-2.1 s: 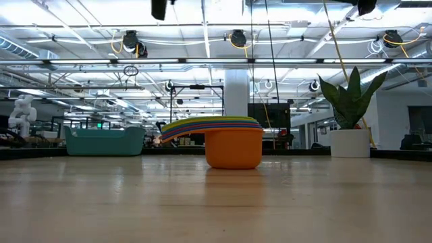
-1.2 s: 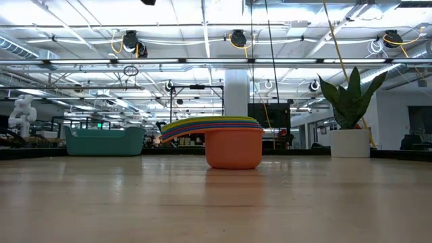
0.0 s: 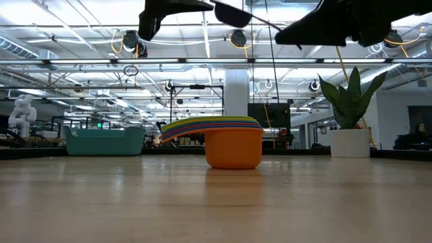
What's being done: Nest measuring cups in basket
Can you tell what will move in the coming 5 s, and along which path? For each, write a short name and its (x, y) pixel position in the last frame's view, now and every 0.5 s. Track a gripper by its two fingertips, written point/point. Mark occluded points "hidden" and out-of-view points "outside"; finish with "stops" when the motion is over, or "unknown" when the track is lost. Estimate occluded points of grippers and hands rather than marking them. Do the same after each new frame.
small dark purple measuring cup: (247, 21) (247, 24) (247, 24) (247, 25) (247, 25) (248, 26) (248, 26) (249, 28) (256, 29) (262, 9) (257, 17)
robot's left gripper: (214, 6)/outside (213, 12)/outside (215, 5)/outside (215, 8)/(216, 6) (215, 7)/(216, 4) (216, 10)/(217, 7) (215, 15)/(218, 4) (217, 15)/(218, 12) (217, 14)/(217, 13) outside outside
robot's right gripper: (276, 52)/(278, 49) (275, 56)/(278, 53) (275, 56)/(278, 53) (275, 56)/(278, 53) (275, 56)/(278, 53) (276, 56)/(278, 53) (275, 56)/(278, 52) (276, 57)/(278, 53) (276, 47)/(279, 46) (291, 41)/(286, 61) (293, 34)/(286, 67)

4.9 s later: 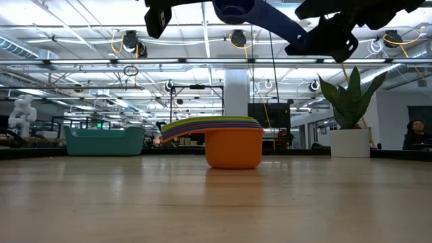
small dark purple measuring cup: (257, 19) (258, 13) (260, 24) (262, 35) (270, 29) (315, 0) hidden hidden hidden hidden hidden
robot's left gripper: outside outside outside (215, 6)/(215, 5) outside outside outside outside outside outside outside
robot's right gripper: (292, 35)/(286, 64) (279, 47)/(277, 76) (257, 45)/(256, 68) (257, 47)/(256, 58) (257, 48)/(257, 48) outside outside outside outside outside outside

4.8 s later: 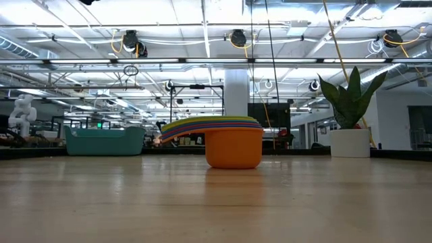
small dark purple measuring cup: hidden hidden hidden hidden (211, 24) (214, 27) (217, 29) (222, 26) (223, 19) hidden hidden
robot's left gripper: outside outside outside (151, 31)/(150, 30) (149, 55)/(147, 54) (153, 56)/(152, 55) (159, 59)/(159, 58) (179, 48)/(176, 43) (176, 19)/(165, 2) outside outside
robot's right gripper: outside outside outside outside/(275, 2) (274, 2)/(265, 27) (273, 11)/(265, 33) (267, 24)/(264, 32) (263, 29)/(263, 30) (274, 22)/(274, 22) outside outside

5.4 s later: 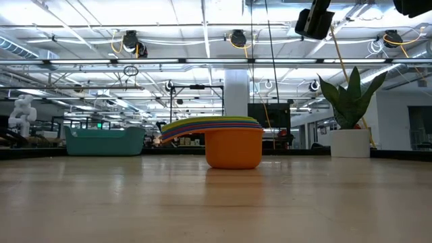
small dark purple measuring cup: hidden hidden hidden hidden (196, 3) (189, 44) (203, 73) (221, 80) (229, 84) (224, 92) (219, 99)
robot's left gripper: outside outside outside outside outside outside (169, 30)/(169, 30) (194, 40)/(194, 40) (200, 44)/(199, 47) (197, 58)/(195, 68) (196, 60)/(188, 84)
robot's right gripper: outside outside outside outside outside/(262, 7) outside/(270, 20) outside/(271, 13) stops

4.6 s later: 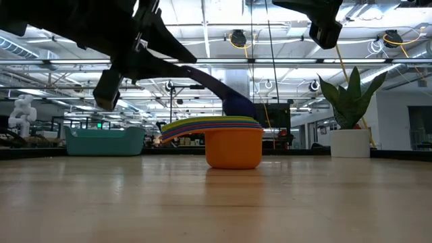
small dark purple measuring cup: (223, 94) (218, 101) (216, 114) (215, 123) (215, 123) (215, 123) (215, 123) (215, 123) (216, 123) (208, 120) (197, 117)
stack of colorful nested measuring cups: (223, 140) (223, 140) (223, 140) (223, 140) (223, 140) (223, 140) (223, 140) (223, 140) (223, 140) (213, 137) (200, 135)
robot's left gripper: (196, 61)/(193, 73) (194, 64)/(185, 90) (186, 69)/(173, 99) (165, 100)/(149, 125) (158, 96)/(161, 86) (171, 110)/(177, 100) (180, 125)/(191, 113) (185, 148)/(194, 143) (186, 149)/(189, 147) (178, 142)/(180, 141) (164, 139)/(164, 139)
robot's right gripper: outside/(271, 13) outside/(270, 12) outside/(269, 6) outside/(272, 1) outside/(279, 4) outside/(284, 7) outside/(287, 10) outside/(287, 11) outside/(287, 12) outside/(288, 16) outside/(282, 29)

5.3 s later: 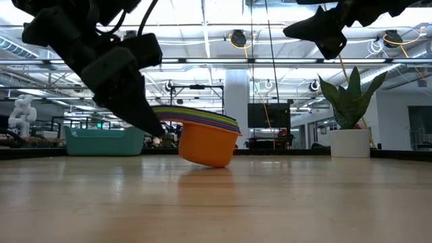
small dark purple measuring cup: (194, 116) (191, 89) (188, 61) (171, 57) (150, 58) (135, 66) (124, 80) (114, 94) (121, 108) (128, 118) (134, 115)
stack of colorful nested measuring cups: (198, 134) (195, 105) (193, 76) (175, 70) (154, 70) (138, 77) (127, 90) (116, 103) (122, 117) (129, 128) (135, 125)
teal plastic basket: (105, 142) (105, 142) (105, 142) (105, 142) (105, 142) (105, 142) (105, 142) (105, 142) (111, 140) (119, 139) (127, 142)
robot's left gripper: (163, 136)/(164, 135) (162, 116)/(163, 114) (165, 83)/(165, 80) (151, 59)/(150, 55) (129, 71)/(129, 68) (115, 73)/(116, 72) (107, 82)/(110, 82) (99, 100)/(104, 100) (101, 116)/(107, 116) (116, 125)/(121, 125) (124, 125)/(129, 124)
robot's right gripper: (293, 16)/(284, 44) (294, 20)/(285, 47) (295, 22)/(286, 49) (295, 24)/(286, 50) (296, 25)/(287, 52) (295, 32)/(287, 56) stops

